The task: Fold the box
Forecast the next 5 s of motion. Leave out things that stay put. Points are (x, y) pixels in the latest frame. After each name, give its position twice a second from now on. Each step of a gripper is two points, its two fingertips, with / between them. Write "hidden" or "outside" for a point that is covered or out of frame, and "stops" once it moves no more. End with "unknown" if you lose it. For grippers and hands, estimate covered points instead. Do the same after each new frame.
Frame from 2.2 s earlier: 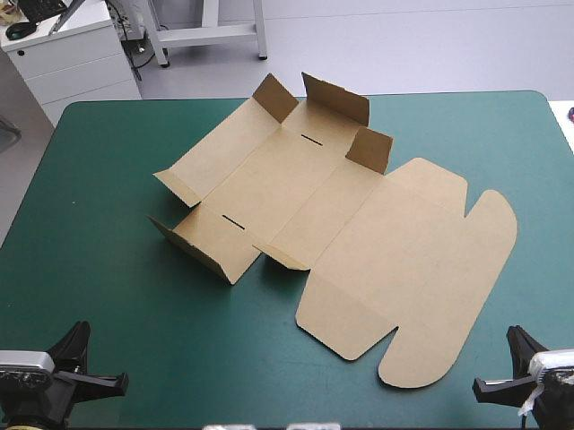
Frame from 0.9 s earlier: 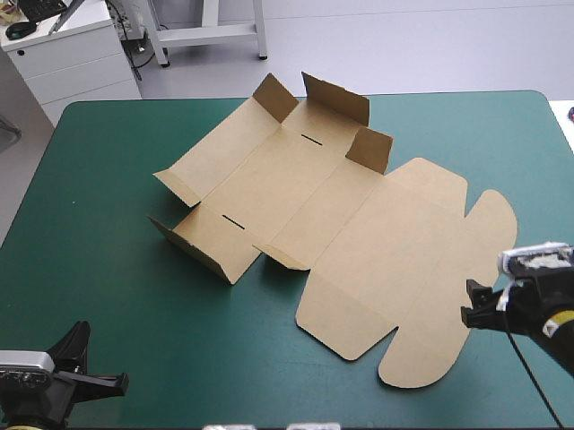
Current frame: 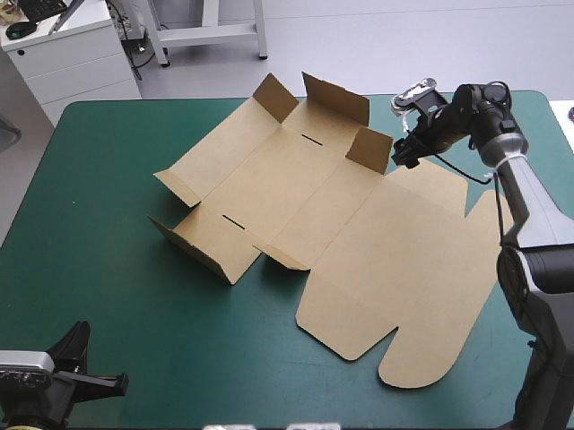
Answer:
brown cardboard box: (344, 226) (344, 226) (346, 224) (324, 243) (308, 261) (310, 270) stops
right gripper: (396, 145)/(418, 162) (371, 151)/(387, 152) (366, 153)/(371, 152) (347, 166)/(351, 165) (329, 179)/(332, 176) (320, 185)/(322, 181) (310, 186)/(312, 180) (305, 179)/(311, 163) (313, 156)/(331, 141) (346, 150)/(379, 143) (385, 197)/(425, 186)

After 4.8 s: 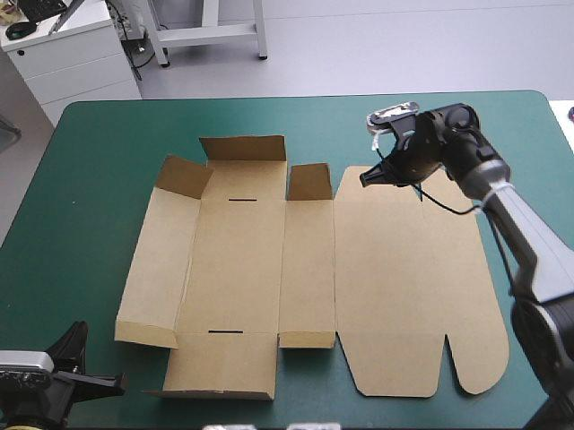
brown cardboard box: (309, 271) (309, 271) (309, 271) (309, 271) (309, 271) (309, 271) (309, 269) (309, 266) (308, 263) (299, 271) (296, 280)
left gripper: (76, 322)/(84, 322) (72, 315)/(97, 316) (67, 309)/(110, 310) (100, 293)/(130, 302) (134, 282)/(137, 302) (131, 282)/(137, 290) (143, 283)/(152, 283) (145, 269)/(152, 270) (147, 256)/(153, 257) (157, 228)/(161, 230) (185, 183)/(188, 187)
right gripper: (367, 175)/(405, 164) (408, 226)/(450, 216) (449, 277)/(494, 267) (466, 311)/(515, 302) (465, 321)/(515, 311) (463, 321)/(514, 311) (461, 321)/(512, 311) (460, 321)/(511, 310) (458, 321)/(509, 310) (454, 316)/(507, 306) (450, 311)/(505, 301)

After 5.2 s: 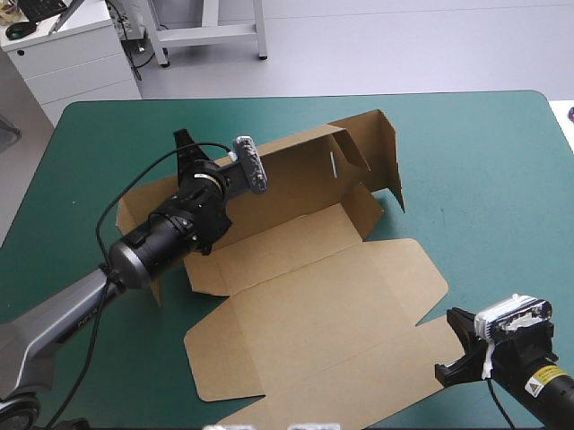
brown cardboard box: (300, 279) (323, 289) (325, 293) (324, 292) stops
left gripper: (198, 168)/(201, 172) (248, 185)/(249, 190) (253, 187)/(254, 191) (251, 184)/(252, 189) (248, 184)/(249, 188) stops
right gripper: (450, 311)/(505, 301) (451, 310)/(506, 300) (452, 309)/(507, 300) (445, 306)/(497, 297) (444, 259)/(473, 253) (451, 177)/(458, 176) (450, 134)/(455, 134) (437, 161)/(442, 163) (427, 185)/(432, 188) (409, 202)/(412, 207) (390, 220)/(393, 227)

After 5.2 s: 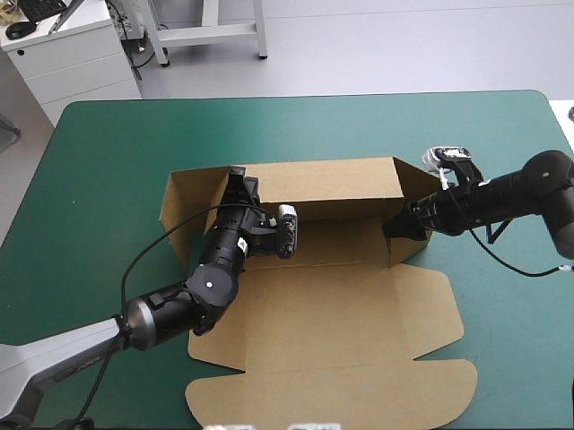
left gripper: (246, 184)/(247, 188) (246, 184)/(247, 188) (246, 184)/(247, 188) (246, 184)/(247, 188) (246, 184)/(247, 188) (246, 184)/(247, 188) (246, 184)/(247, 188) (246, 184)/(247, 188) (247, 184)/(248, 188) (245, 183)/(245, 188) (253, 172)/(252, 202)
right gripper: (383, 227)/(386, 234) (371, 187)/(372, 196) (418, 144)/(422, 147) (446, 134)/(452, 134) (434, 177)/(439, 180) (425, 207)/(429, 213) (409, 223)/(412, 230) (394, 224)/(396, 232) (376, 228)/(380, 232) (377, 222)/(386, 220) (386, 213)/(394, 210)

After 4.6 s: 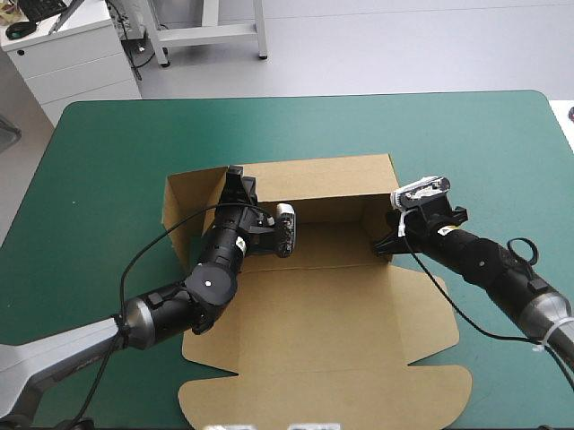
brown cardboard box: (312, 294) (313, 296) (321, 277) (332, 257) (327, 265) (326, 271) (331, 283) (328, 296) (330, 303) stops
left gripper: (243, 183)/(244, 187) (257, 171)/(256, 208) (283, 197)/(279, 236) (285, 237)/(283, 264) (179, 170)/(178, 176) (112, 208)/(112, 214) (115, 215)/(115, 222) (116, 219)/(117, 225) (115, 218)/(117, 224) stops
right gripper: (387, 216)/(397, 211) (386, 211)/(393, 208) (385, 187)/(392, 184) (403, 174)/(409, 172) (398, 179)/(404, 178) (395, 184)/(401, 182) (406, 195)/(413, 195) (407, 210)/(414, 210) (401, 210)/(408, 210) (397, 212)/(411, 212) (393, 220)/(419, 223)

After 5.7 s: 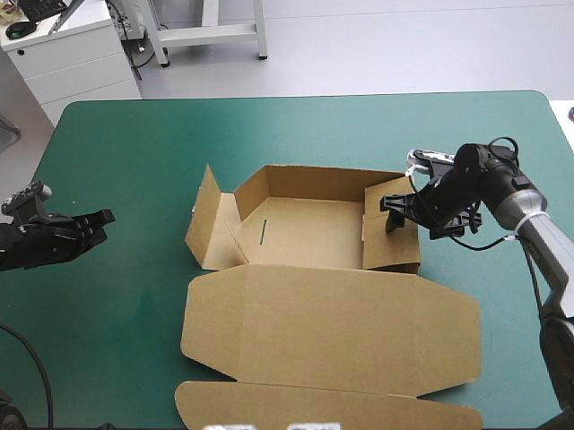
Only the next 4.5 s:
brown cardboard box: (328, 304) (332, 296) (336, 288) (322, 280) (308, 273) (323, 273) (333, 275) (328, 275) (323, 276) (317, 277)
left gripper: (111, 212)/(113, 219) (111, 212)/(113, 219) (111, 212)/(113, 219) (131, 223)/(132, 230) (168, 234)/(169, 240) (207, 222)/(208, 229) (218, 202)/(218, 210) (230, 203)/(230, 210) (241, 203)/(241, 211) (248, 203)/(248, 211)
right gripper: (387, 231)/(430, 237) (400, 221)/(429, 224) (413, 210)/(427, 211) (407, 200)/(415, 200) (394, 193)/(401, 193) (393, 190)/(400, 190) (396, 191)/(404, 191) (395, 191)/(402, 190) stops

